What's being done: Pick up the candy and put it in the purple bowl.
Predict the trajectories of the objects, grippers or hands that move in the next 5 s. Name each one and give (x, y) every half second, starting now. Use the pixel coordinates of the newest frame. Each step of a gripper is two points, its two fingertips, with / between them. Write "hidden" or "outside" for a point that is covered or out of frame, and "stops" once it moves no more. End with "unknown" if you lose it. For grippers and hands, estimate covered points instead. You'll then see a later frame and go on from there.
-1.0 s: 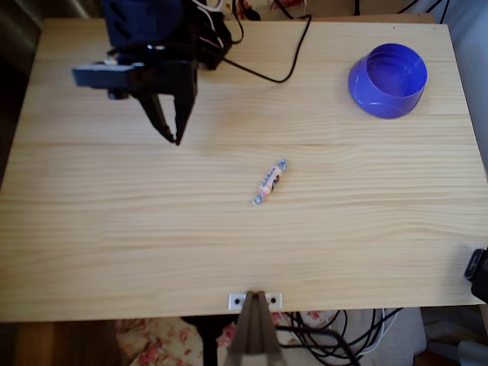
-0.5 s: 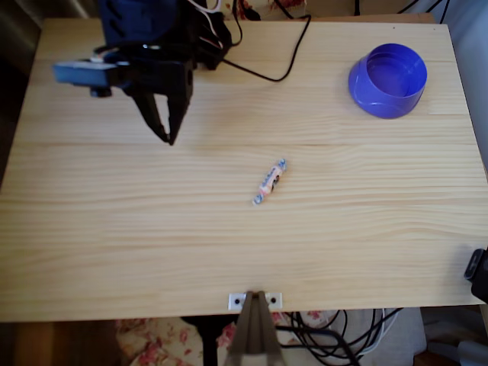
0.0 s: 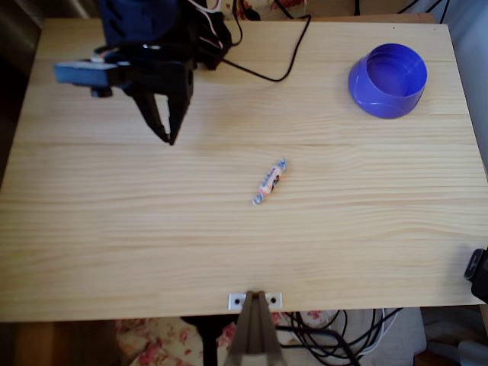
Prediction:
pink and blue wrapped candy: (270, 181) (270, 181) (270, 181) (270, 181) (270, 181) (270, 181) (270, 181) (270, 181) (270, 181) (273, 180) (282, 156)
gripper: (170, 144)/(170, 144) (166, 144)/(166, 144) (176, 141)/(176, 141) (213, 143)/(213, 143) (220, 122)/(220, 122) (264, 161)/(256, 157) (277, 177)/(260, 167) (281, 182)/(265, 172) (288, 187)/(280, 181) (276, 178)/(270, 174) (279, 162)/(272, 160)

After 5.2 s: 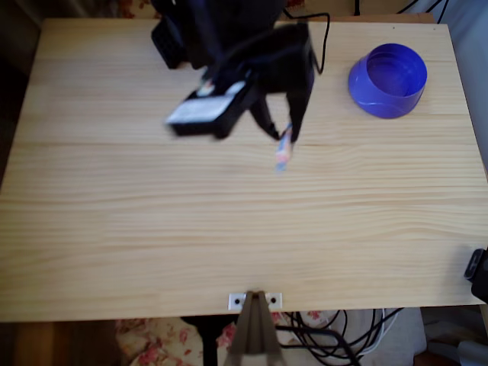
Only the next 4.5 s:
pink and blue wrapped candy: (285, 146) (364, 92) (419, 52) (415, 56) (391, 82) (391, 72) stops
gripper: (293, 141)/(284, 141) (372, 79)/(364, 86) (419, 45)/(415, 52) (427, 31)/(424, 39) (423, 29)/(417, 44) (384, 99)/(384, 99) (254, 152)/(254, 152) (195, 142)/(195, 142) (193, 144)/(193, 144) (188, 143)/(188, 143)

